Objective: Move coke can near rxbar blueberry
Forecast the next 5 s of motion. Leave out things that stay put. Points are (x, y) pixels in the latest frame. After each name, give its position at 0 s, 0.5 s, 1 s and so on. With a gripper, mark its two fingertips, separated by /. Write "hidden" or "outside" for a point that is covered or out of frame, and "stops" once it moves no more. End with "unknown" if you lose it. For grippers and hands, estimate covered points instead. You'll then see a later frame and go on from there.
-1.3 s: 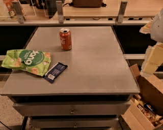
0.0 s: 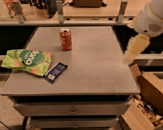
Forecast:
red coke can: (66, 39) (66, 39) (66, 39) (66, 39) (66, 39) (66, 39) (66, 39) (66, 39) (70, 39) (74, 42) (76, 46)
robot gripper: (125, 62)/(128, 25) (103, 47)/(111, 19) (87, 37)/(99, 14) (77, 39)/(88, 17) (66, 41)/(77, 20) (63, 43)/(73, 22) (59, 43)/(67, 27) (59, 41)/(64, 30) (63, 40)/(66, 31) (69, 44)/(71, 32) (71, 48)/(72, 35)

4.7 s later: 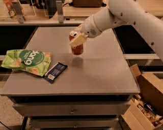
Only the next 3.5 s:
red coke can: (76, 43) (76, 47) (76, 50) (75, 53) (74, 55) stops
robot gripper: (71, 45)/(73, 33) (71, 50)/(72, 36) (70, 54)/(71, 38) (68, 58)/(69, 38) (67, 62)/(67, 38) (70, 66)/(67, 37) (73, 65)/(71, 38) (76, 64)/(75, 38)

